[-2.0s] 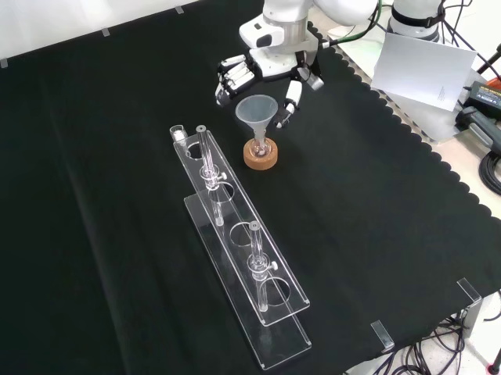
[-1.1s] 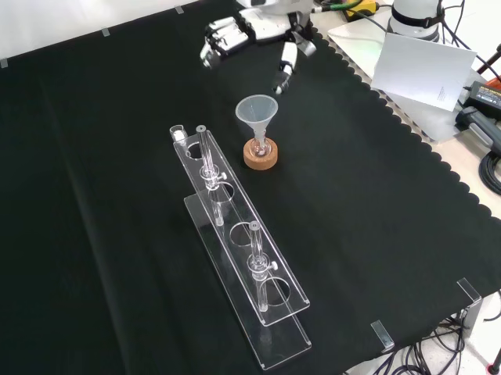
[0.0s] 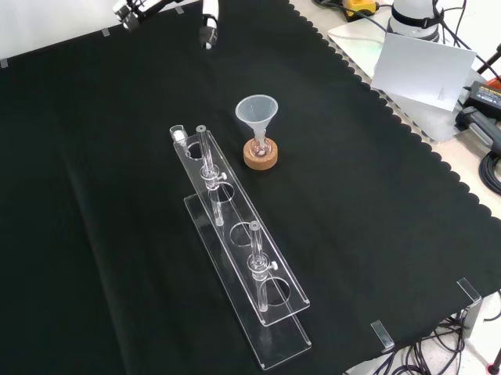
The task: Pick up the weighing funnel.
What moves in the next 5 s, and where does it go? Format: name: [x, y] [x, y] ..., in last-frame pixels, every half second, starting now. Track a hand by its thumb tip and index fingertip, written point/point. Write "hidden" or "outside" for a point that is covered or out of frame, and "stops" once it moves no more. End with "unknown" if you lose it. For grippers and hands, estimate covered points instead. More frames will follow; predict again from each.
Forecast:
white five-fingered robot hand: [207, 47]/[130, 27] [212, 58]/[141, 53] [210, 79]/[142, 75] [209, 96]/[143, 93] [208, 109]/[144, 109] [208, 120]/[144, 121] [207, 126]/[145, 128] [207, 133]/[145, 135] [206, 135]/[148, 139] [204, 136]/[151, 141] [201, 137]/[154, 143]

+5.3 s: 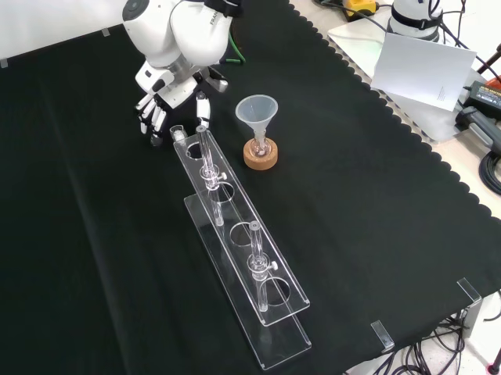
small glass weighing funnel: [180, 139] [180, 139] [180, 139] [180, 139] [179, 139] [179, 139] [179, 139] [179, 138] [178, 134] [176, 129] [175, 125]
white five-fingered robot hand: [200, 138]/[156, 144] [198, 137]/[159, 143] [195, 135]/[161, 140] [192, 135]/[165, 139] [190, 135]/[167, 139] [191, 135]/[168, 138] [191, 136]/[168, 138] [191, 135]/[168, 137] [191, 134]/[167, 133] [189, 132]/[165, 127] [187, 130]/[164, 123]

